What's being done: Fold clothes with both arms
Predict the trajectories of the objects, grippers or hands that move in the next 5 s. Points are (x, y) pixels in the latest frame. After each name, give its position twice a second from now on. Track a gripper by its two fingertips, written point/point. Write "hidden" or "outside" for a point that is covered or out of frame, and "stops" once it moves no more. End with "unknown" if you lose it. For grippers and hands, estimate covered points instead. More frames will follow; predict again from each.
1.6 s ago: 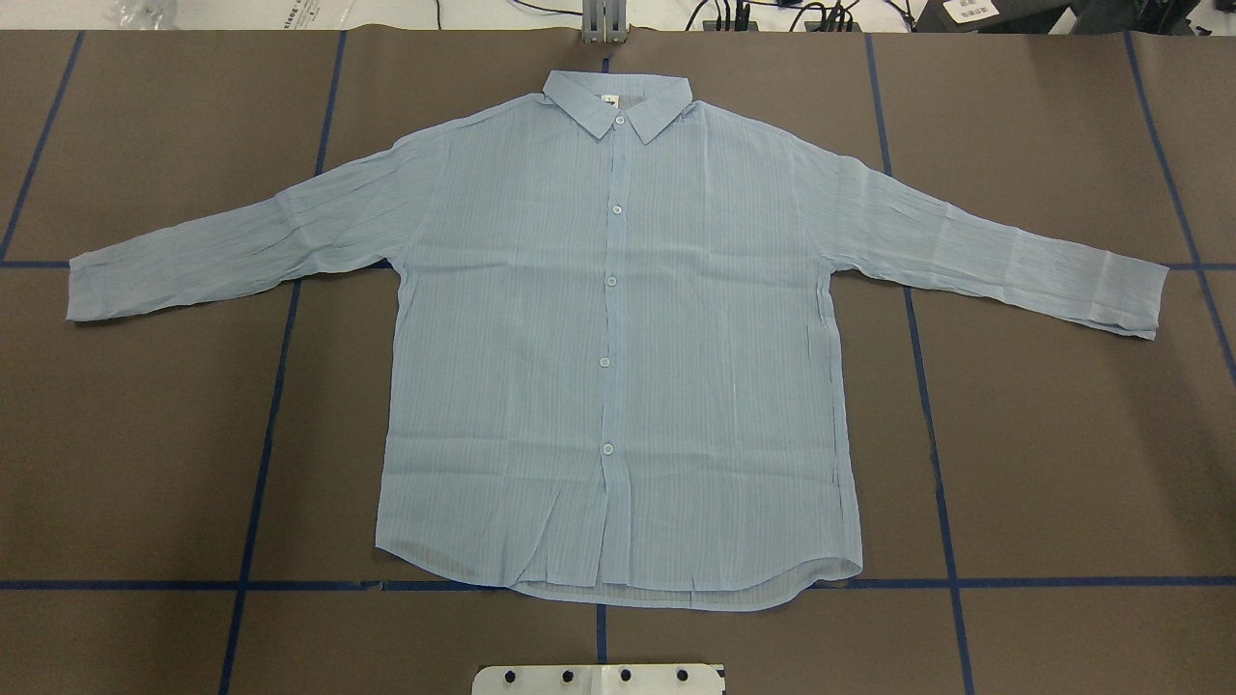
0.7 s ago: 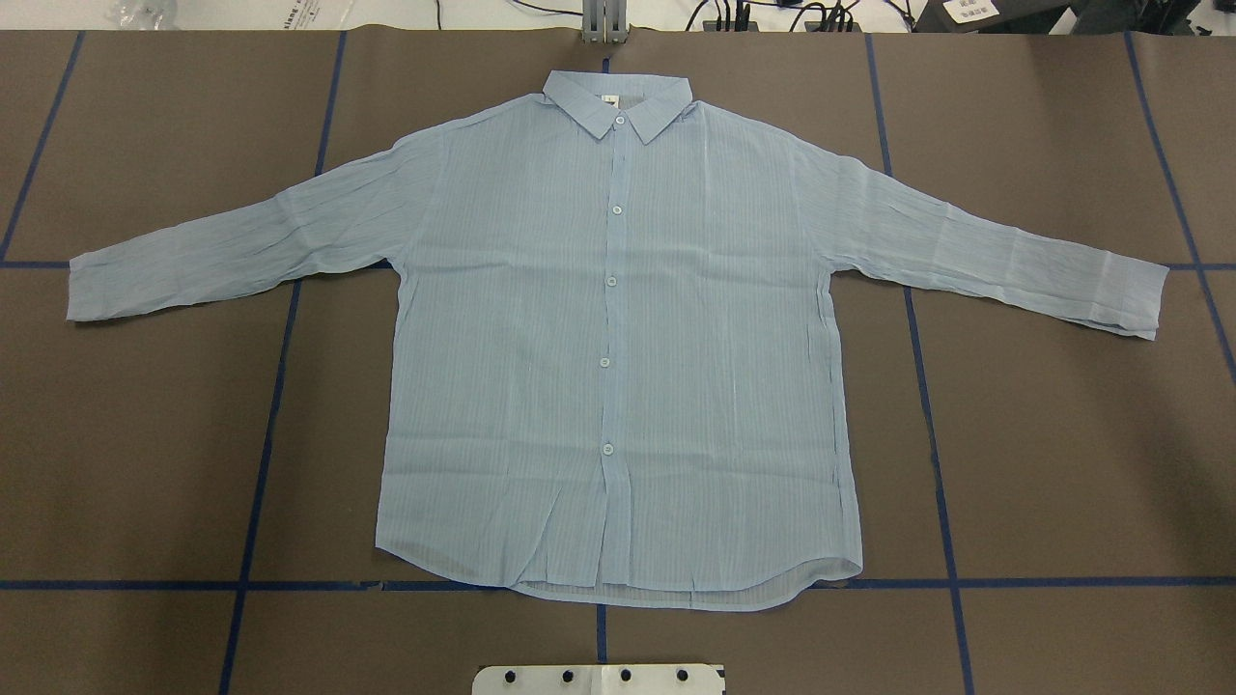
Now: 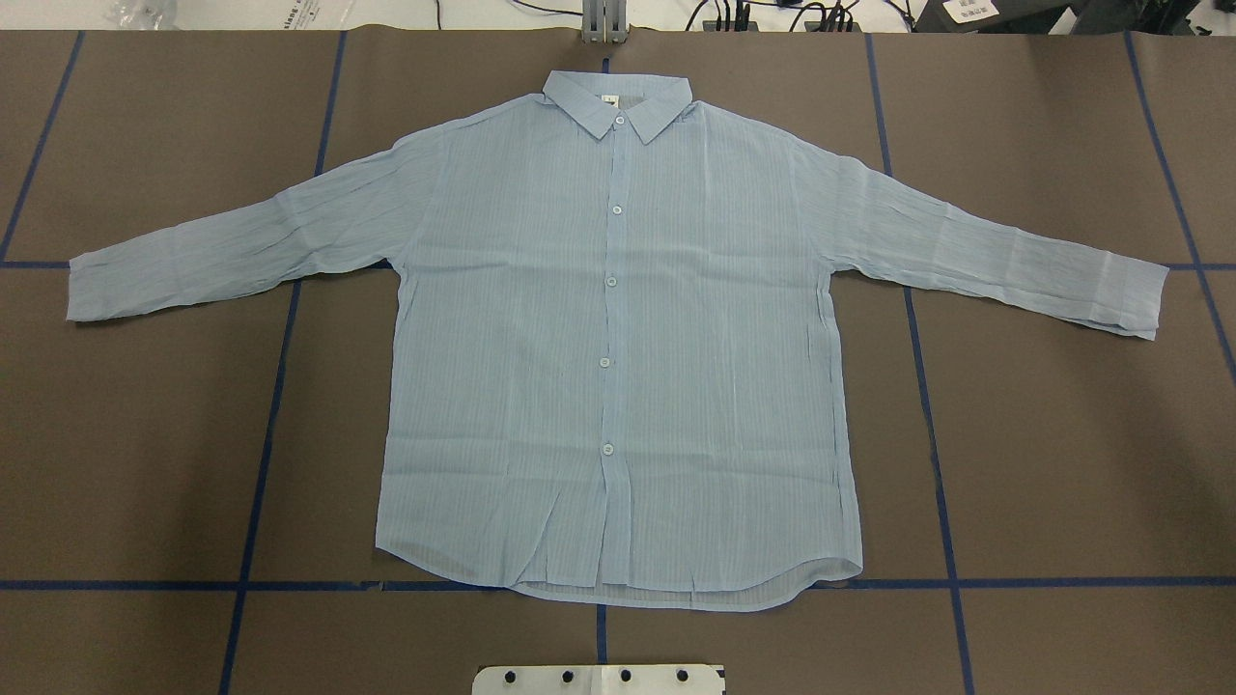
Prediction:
robot's right gripper: outside (1216, 191)/outside (1161, 215)/(1224, 203) (1159, 245)/(1209, 235) (1146, 267)/(1189, 257) (1157, 274)/(1181, 269) (1156, 275)/(1178, 270) (1154, 273)/(1165, 271) (1150, 257)/(1150, 257) (1095, 183)/(1095, 183) (923, 125)/(923, 125)

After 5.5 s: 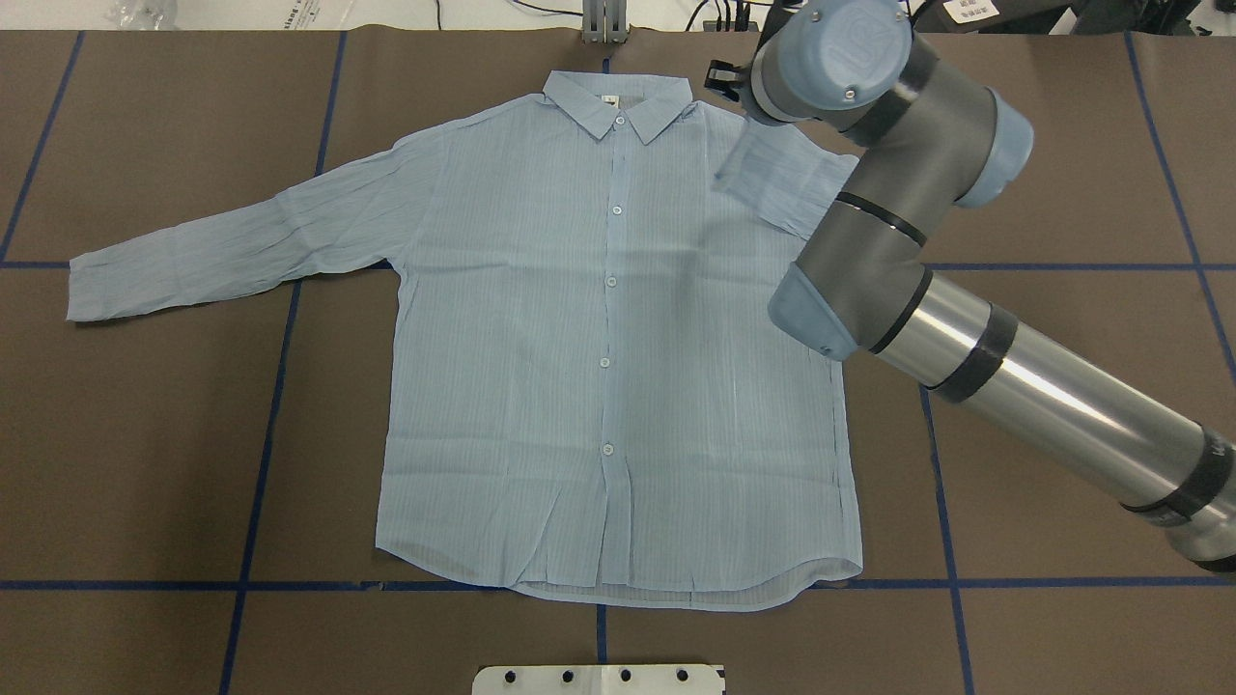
robot's left gripper: outside outside outside outside outside outside outside outside outside outside/(46, 288) (31, 298)/(78, 300)
robot's right gripper: (744, 100)/(744, 100) (618, 80)/(619, 80) (542, 106)/(543, 106) (478, 134)/(478, 134) (432, 137)/(436, 139) (457, 86)/(522, 104) (629, 16)/(709, 23) (876, 12)/(953, 4) (969, 37)/(1045, 26) (981, 47)/(1059, 36) (982, 48)/(1060, 37)

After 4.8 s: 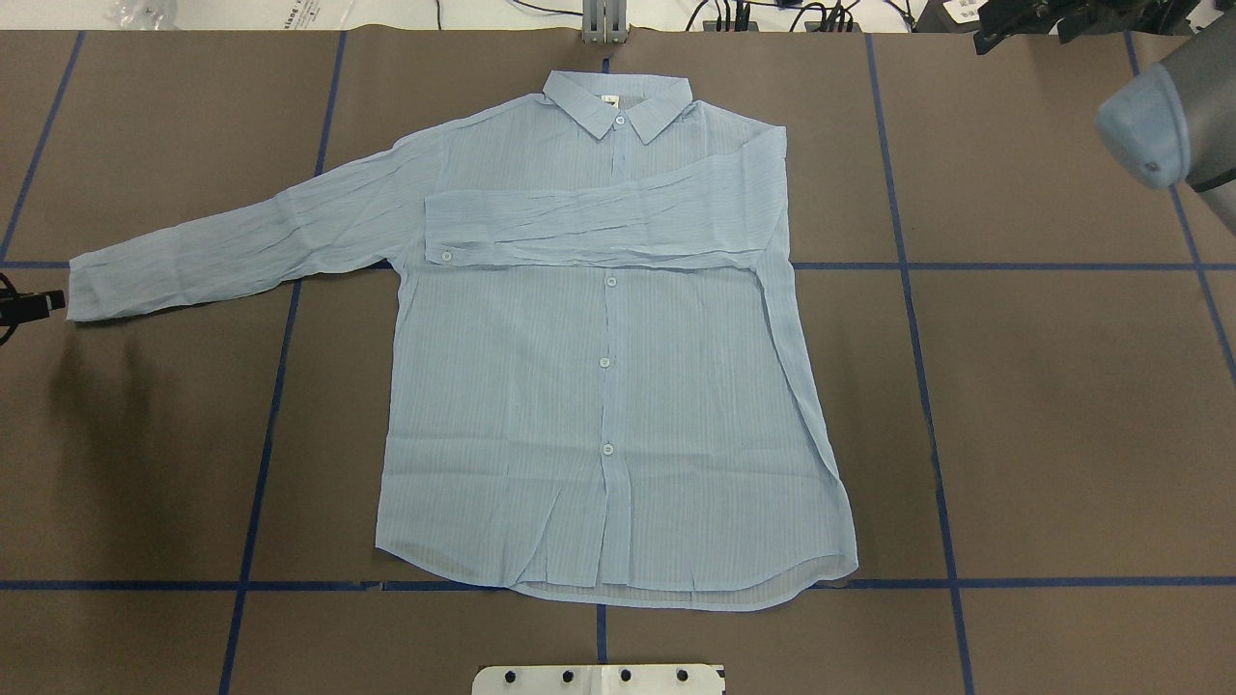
light blue button-up shirt: (568, 342) (568, 342) (568, 342) (569, 342) (571, 342) (580, 343) (594, 345) (602, 348) stops
robot's left gripper: (13, 296)/(65, 299) (49, 306)/(95, 309) (64, 315)/(103, 318) (74, 316)/(99, 318) (100, 314)/(100, 314) (208, 230)/(208, 230) (365, 132)/(365, 132) (512, 121)/(512, 121) (617, 142)/(618, 142) (667, 201)/(671, 200) (662, 223)/(716, 219)
robot's right gripper: (982, 48)/(1060, 37) (982, 47)/(1060, 37) (985, 49)/(1063, 38) (986, 50)/(1064, 39) (986, 50)/(1064, 39) (987, 51)/(1065, 42) (991, 56)/(1070, 48) (994, 61)/(1073, 53) (993, 62)/(1071, 56) (991, 64)/(1070, 58) (956, 81)/(1035, 79)

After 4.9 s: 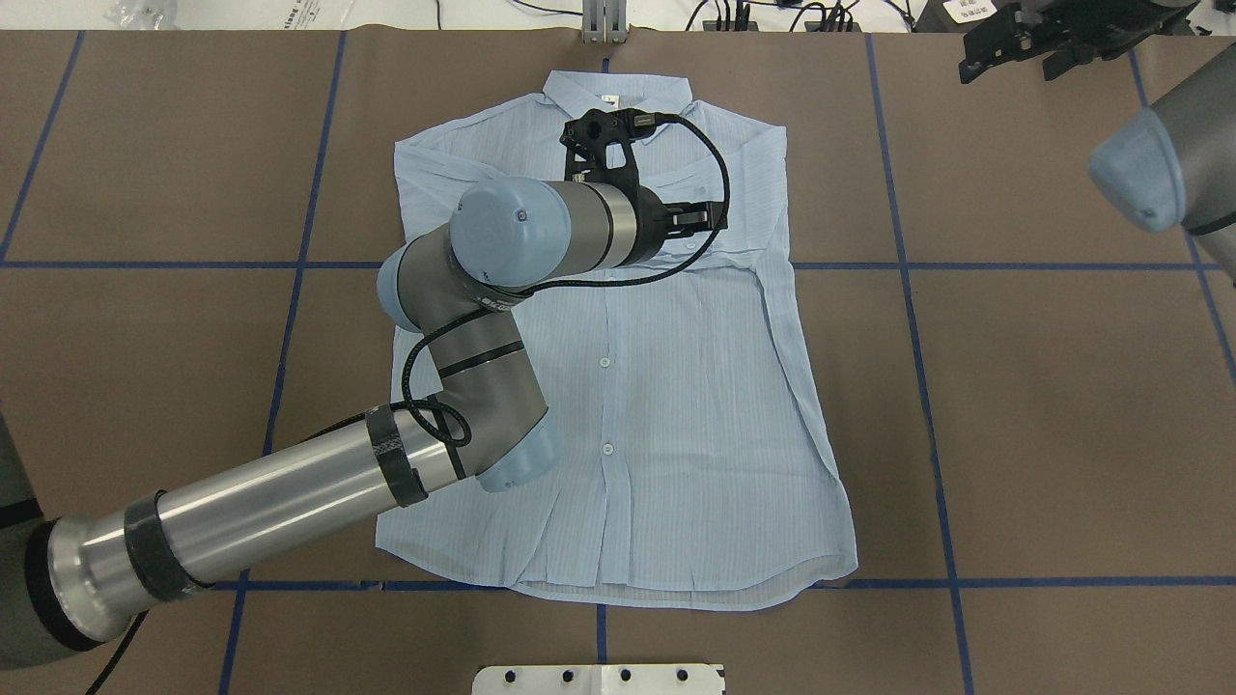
robot's left gripper: (667, 222)/(716, 217) (548, 256)/(621, 264) (391, 342)/(465, 353) (354, 498)/(427, 495) (363, 558)/(413, 553) (367, 562)/(410, 558) (372, 561)/(412, 557) (384, 553)/(401, 552) (383, 539)/(393, 538) (380, 533)/(393, 531) (377, 534)/(402, 531)
robot's right gripper: (963, 78)/(1042, 75) (833, 175)/(914, 183) (776, 375)/(858, 388) (781, 453)/(865, 464) stops

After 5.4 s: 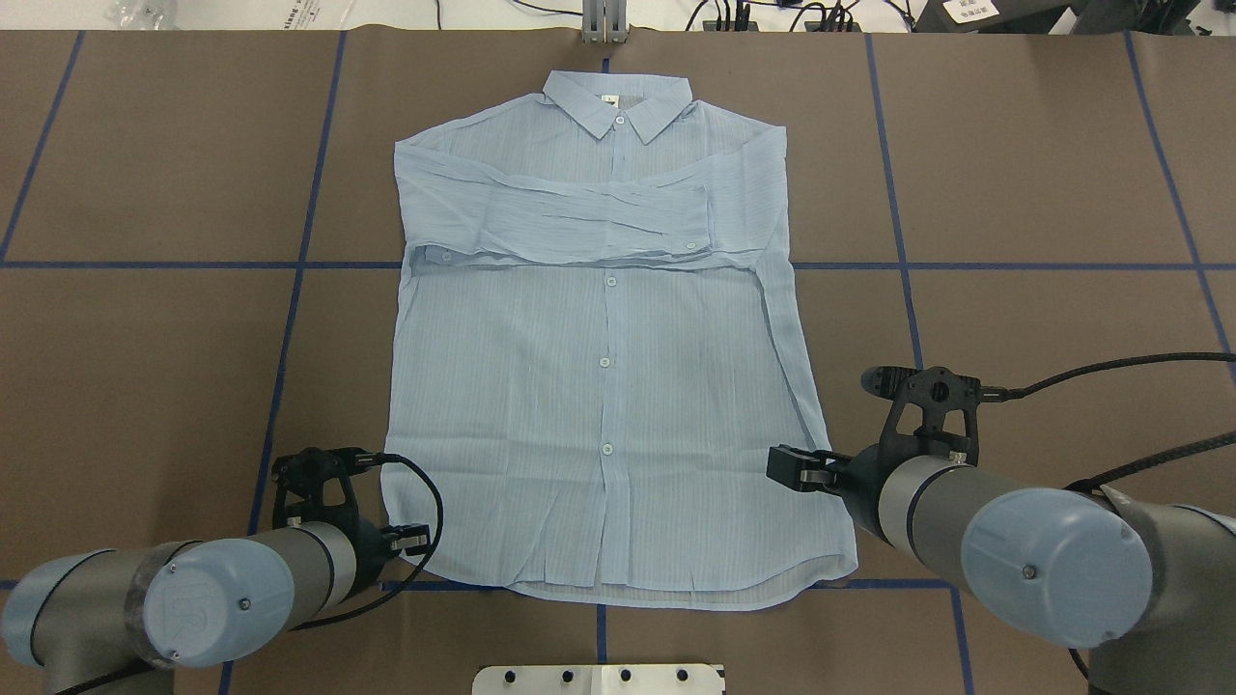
light blue button-up shirt: (608, 351) (608, 351) (608, 351) (608, 351) (608, 351) (608, 351) (610, 351) (614, 357) (612, 417) (609, 446) (600, 346)
robot's left gripper: (395, 534)/(414, 532) (410, 532)/(411, 532) (413, 531)/(413, 531) (416, 531)/(416, 531) (417, 530)/(417, 530) (421, 530)/(421, 530) (431, 528)/(431, 528) (432, 524)/(433, 524) (353, 573)/(353, 573) (331, 546)/(332, 546) (376, 336)/(376, 336)
robot's right gripper: (783, 456)/(866, 467) (784, 458)/(866, 468) (803, 470)/(878, 480) (822, 497)/(875, 503) (822, 534)/(866, 538) (829, 553)/(863, 555) (847, 553)/(849, 554) (853, 548)/(854, 548) (909, 593)/(911, 593) (903, 563)/(904, 563) (829, 394)/(830, 394)

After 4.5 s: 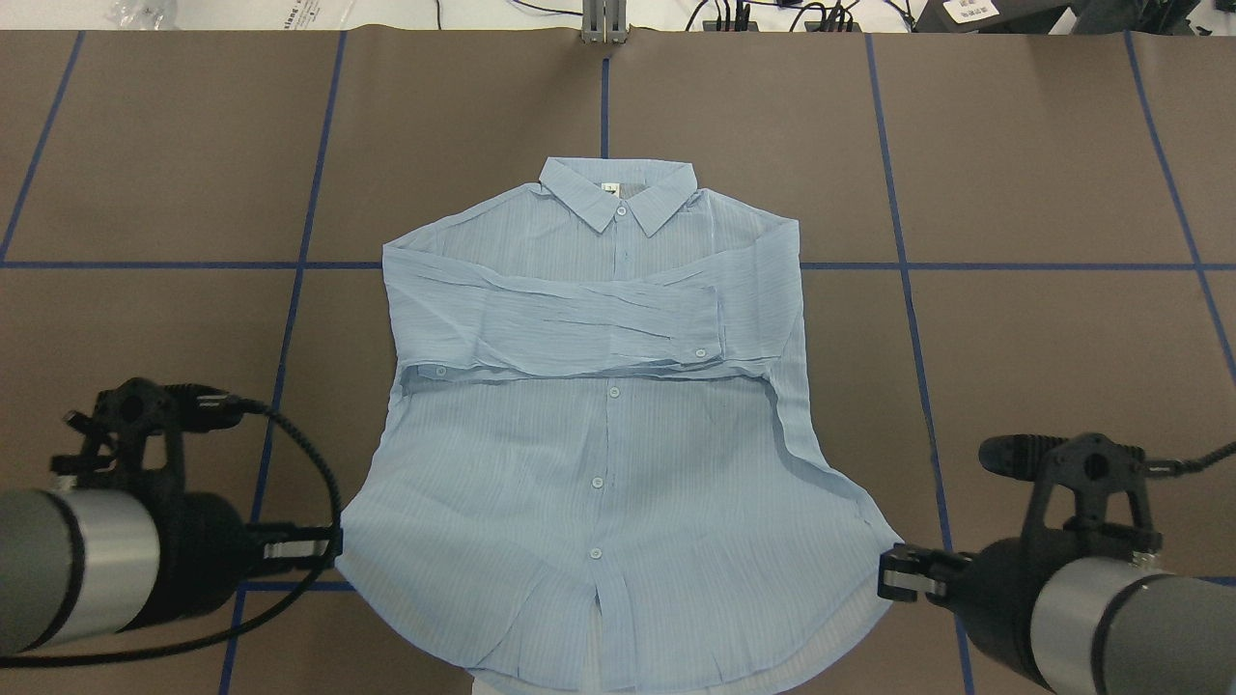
light blue button-up shirt: (608, 446) (600, 339) (595, 312) stops
robot's left gripper: (339, 533)/(339, 533) (374, 324)/(374, 324) (379, 205)/(379, 205) (410, 197)/(410, 197) (401, 195)/(401, 195) (406, 207)/(406, 208) (404, 209)/(404, 209) (385, 199)/(396, 202) (349, 220)/(406, 235) (359, 335)/(422, 344) (383, 394)/(438, 397)
robot's right gripper: (896, 554)/(897, 554) (828, 383)/(829, 383) (805, 236)/(806, 237) (798, 209)/(799, 210) (816, 197)/(817, 197) (820, 198)/(821, 198) (819, 199)/(820, 200) (807, 197)/(834, 197) (782, 193)/(851, 194) stops

